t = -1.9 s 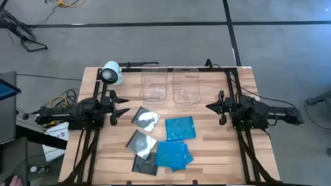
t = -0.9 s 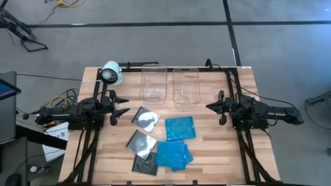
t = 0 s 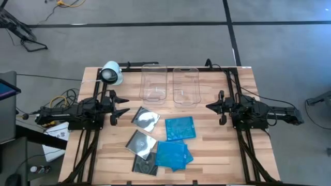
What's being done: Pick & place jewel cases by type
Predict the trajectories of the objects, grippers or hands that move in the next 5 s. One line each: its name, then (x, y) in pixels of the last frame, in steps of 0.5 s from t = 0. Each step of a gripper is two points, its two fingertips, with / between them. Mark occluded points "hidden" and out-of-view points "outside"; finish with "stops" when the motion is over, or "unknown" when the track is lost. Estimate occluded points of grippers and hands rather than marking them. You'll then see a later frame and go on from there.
robot's left gripper: (129, 102)/(130, 109) (128, 100)/(128, 106) (129, 101)/(129, 107) (124, 91)/(127, 95) (128, 103)/(126, 111) (139, 112)/(137, 121) (154, 118)/(151, 127) (157, 107)/(158, 115) (158, 107)/(158, 115) (150, 114)/(149, 121) (151, 118)/(151, 125)
robot's right gripper: (206, 106)/(206, 106) (206, 106)/(206, 106) (206, 106)/(206, 106) (209, 101)/(209, 101) (211, 91)/(211, 91) (214, 92)/(214, 92) (222, 104)/(222, 104) (209, 104)/(209, 104) (190, 107)/(189, 103) (181, 121)/(180, 116) (185, 136)/(185, 131)

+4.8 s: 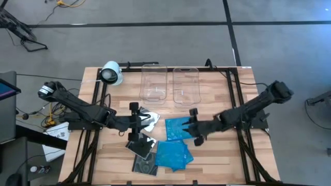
robot's left gripper: (150, 117)/(150, 124) (152, 120)/(152, 128) (154, 122)/(154, 129) (158, 126)/(158, 133) (161, 124)/(160, 131) (160, 124)/(159, 130) (161, 125)/(159, 131) (163, 127)/(162, 134) (164, 128)/(163, 134) stops
robot's right gripper: (183, 130)/(182, 125) (188, 139)/(187, 135) (186, 141)/(186, 137) (193, 138)/(193, 135) (199, 130)/(201, 127) (197, 128)/(199, 126) (196, 129)/(198, 127) (196, 127)/(199, 126) (194, 128)/(197, 126) (189, 131)/(192, 128) (189, 130)/(190, 128)

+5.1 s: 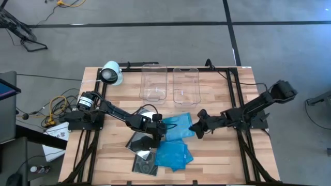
blue plastic disc case: (178, 127) (179, 125) (180, 125) (183, 114) (185, 102) (185, 90) (185, 82) (185, 82) (186, 84) (186, 89) (185, 92)
robot's left gripper: (165, 129)/(164, 136) (165, 127)/(165, 134) (165, 127)/(165, 134) (164, 125)/(163, 132) (163, 124)/(163, 131) (158, 121)/(159, 128) (137, 110)/(141, 117) (134, 109)/(138, 115) stops
robot's right gripper: (189, 129)/(190, 127) (191, 127)/(191, 127) (192, 128)/(192, 128) (194, 121)/(195, 120) (198, 108)/(198, 107) (197, 93)/(198, 92) (195, 89)/(196, 88) (193, 87)/(194, 85) stops

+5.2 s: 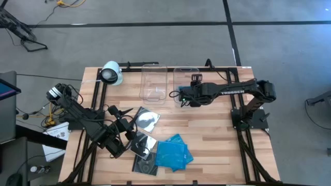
robot's left gripper: (133, 109)/(138, 115) (133, 109)/(138, 115) (133, 111)/(137, 117) (137, 120)/(139, 127) (134, 139)/(135, 146) (123, 136)/(125, 142) (127, 136)/(130, 140) (129, 135)/(131, 139) (130, 138)/(133, 141) (132, 141)/(134, 144) (132, 140)/(135, 143)
robot's right gripper: (193, 89)/(193, 85) (192, 94)/(192, 89) (190, 98)/(190, 93) (183, 127)/(183, 122) (178, 143)/(177, 139) (167, 142)/(166, 138) (163, 145)/(161, 141) (160, 154)/(158, 151) (156, 155)/(154, 152) (156, 152)/(154, 148) (158, 157)/(155, 154)

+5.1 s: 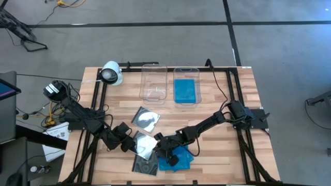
robot's right gripper: (157, 156)/(155, 153) (158, 154)/(156, 151) (158, 154)/(156, 151) (157, 152)/(156, 150) (157, 151)/(156, 148) (156, 150)/(154, 147) (155, 147)/(154, 144) (153, 143)/(152, 140) (153, 143)/(152, 140) (155, 142)/(154, 139) (161, 142)/(159, 137)

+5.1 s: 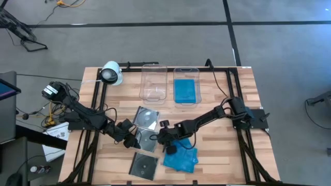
robot's left gripper: (134, 138)/(137, 141) (135, 139)/(138, 142) (136, 138)/(139, 141) (138, 138)/(140, 141) (139, 137)/(141, 141) (141, 133)/(142, 137) (140, 134)/(142, 138) (141, 129)/(142, 133) (140, 130)/(142, 134) (139, 131)/(142, 135) (141, 133)/(144, 138)
robot's right gripper: (161, 142)/(159, 137) (162, 143)/(161, 139) (161, 143)/(160, 139) (160, 141)/(160, 137) (160, 138)/(160, 134) (160, 136)/(160, 132) (158, 134)/(158, 131) stops

